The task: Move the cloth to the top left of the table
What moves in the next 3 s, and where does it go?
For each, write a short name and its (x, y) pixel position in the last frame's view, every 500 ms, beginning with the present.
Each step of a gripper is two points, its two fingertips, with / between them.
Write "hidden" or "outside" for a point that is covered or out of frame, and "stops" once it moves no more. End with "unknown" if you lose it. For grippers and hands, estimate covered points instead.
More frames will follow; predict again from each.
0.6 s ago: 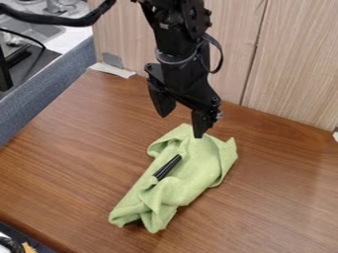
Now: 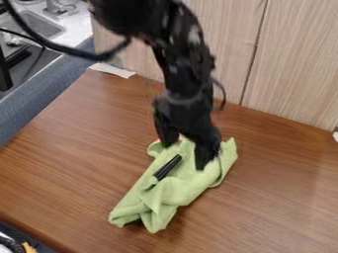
green cloth: (174, 177) (170, 169) (166, 161) (162, 154) (135, 140) (102, 125) (100, 120)
black-handled utensil: (157, 180) (153, 171) (149, 162) (145, 153) (119, 140) (88, 125) (88, 119)
black robot gripper: (167, 146)/(200, 169) (161, 144)/(193, 164) (156, 143)/(186, 158) (150, 142)/(178, 153) (122, 131)/(151, 139) (90, 117)/(119, 123) (95, 101)/(124, 105)

